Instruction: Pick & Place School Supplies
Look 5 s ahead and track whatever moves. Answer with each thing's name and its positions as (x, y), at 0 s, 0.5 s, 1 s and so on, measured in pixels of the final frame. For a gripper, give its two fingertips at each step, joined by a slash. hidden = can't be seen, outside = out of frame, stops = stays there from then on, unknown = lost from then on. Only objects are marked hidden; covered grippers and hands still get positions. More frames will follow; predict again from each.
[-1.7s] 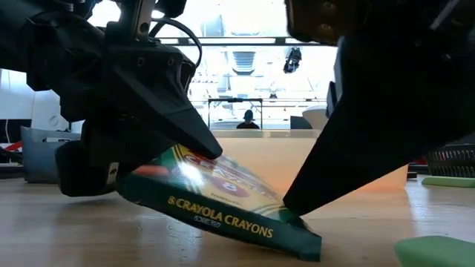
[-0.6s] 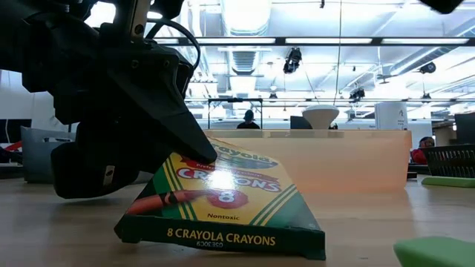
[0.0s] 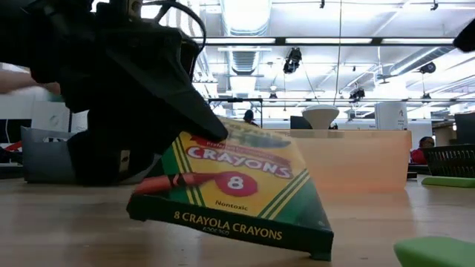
Crayola crayon box: (232, 188) (236, 57) hidden hidden hidden (234, 48) (243, 106) (255, 143) (259, 155) (259, 160) (253, 178)
robot's left gripper: (221, 146)/(228, 129) (240, 46)/(242, 36) outside outside outside (222, 34)/(224, 29) (234, 92)/(237, 88) (247, 128)/(251, 124) (249, 129)/(254, 124) (243, 134)/(251, 127) (242, 132)/(253, 121)
robot's right gripper: (463, 43)/(459, 47) (462, 50)/(458, 54) (462, 59)/(458, 63) (461, 65)/(457, 68) (461, 65)/(457, 67) (454, 67)/(451, 70) (452, 91)/(450, 93) (452, 93)/(450, 95) (454, 115)/(452, 117) stops

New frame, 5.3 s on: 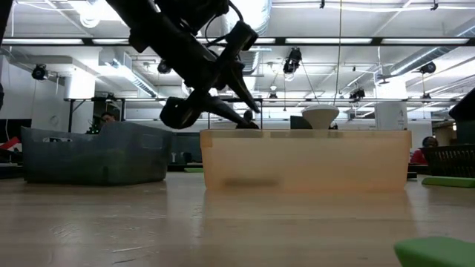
robot's left gripper: (246, 123)/(257, 111) (263, 98)/(273, 85) (291, 35)/(297, 22) outside (242, 24)/(243, 19) (230, 65)/(232, 61) (236, 72)/(239, 66) (239, 107)/(243, 103) (240, 132)/(244, 128) (240, 141)/(244, 138) (236, 157)/(240, 153)
robot's right gripper: (454, 118)/(452, 119) (454, 123)/(451, 124) (454, 125)/(452, 126) (440, 67)/(438, 71) outside (325, 47)/(327, 48) (320, 70)/(322, 72) (320, 107)/(323, 107) (326, 129)/(328, 129) (340, 142)/(342, 142) (341, 143)/(343, 143)

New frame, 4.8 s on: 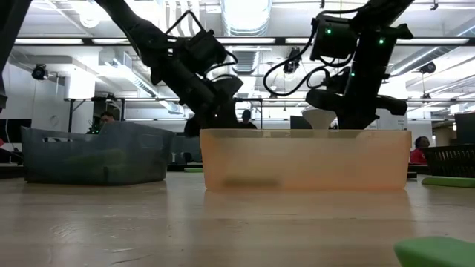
Crayola crayon box: (251, 182) (259, 185) (279, 193) (291, 199) stops
translucent orange plastic bin: (306, 160) (314, 160) (322, 159) (327, 158) stops
robot's left gripper: (239, 144)/(243, 141) (237, 160)/(242, 156) (239, 153)/(242, 145) (251, 132)/(255, 123) (251, 129)/(256, 123) (246, 142)/(251, 136) (242, 155)/(249, 149) (240, 162)/(246, 157) (242, 165)/(249, 159) (244, 165)/(250, 159) (249, 160)/(255, 154)
robot's right gripper: (342, 143)/(344, 143) (340, 142)/(342, 142) (339, 142)/(341, 142) (320, 140)/(322, 140) (311, 138)/(313, 139) (304, 135)/(306, 136) (307, 161)/(308, 162) (296, 161)/(298, 162) (294, 160)/(296, 161) (291, 158)/(292, 160) (294, 162)/(295, 163)

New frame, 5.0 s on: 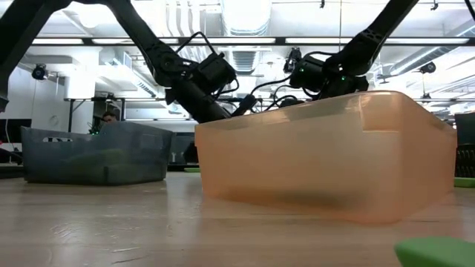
robot's left gripper: (249, 160)/(255, 154) (253, 154)/(258, 148) (252, 154)/(258, 147) (252, 154)/(258, 147) (252, 154)/(258, 147) (252, 153)/(258, 147) (252, 154)/(258, 148) (240, 166)/(247, 160) (241, 168)/(248, 162) (249, 160)/(256, 154) (246, 163)/(253, 157)
robot's right gripper: (294, 162)/(295, 163) (287, 164)/(289, 165) (287, 163)/(288, 164) (293, 169)/(294, 170) (289, 165)/(290, 166) (291, 166)/(292, 166) (296, 171)/(297, 171) (296, 171)/(297, 172) (300, 175)/(301, 175) (295, 169)/(296, 170) (294, 169)/(295, 170)

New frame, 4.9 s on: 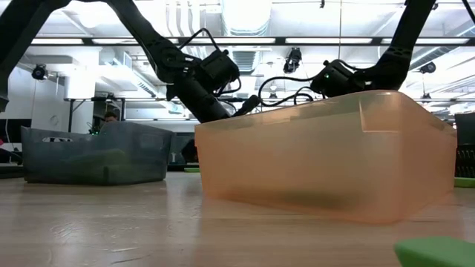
robot's left gripper: (248, 162)/(254, 156) (245, 164)/(252, 159) (245, 165)/(252, 159) (242, 172)/(249, 167) (249, 176)/(256, 170) (257, 169)/(264, 163) (261, 166)/(268, 159) (261, 165)/(268, 158) (257, 167)/(265, 161) (253, 170)/(268, 158) (251, 172)/(267, 160)

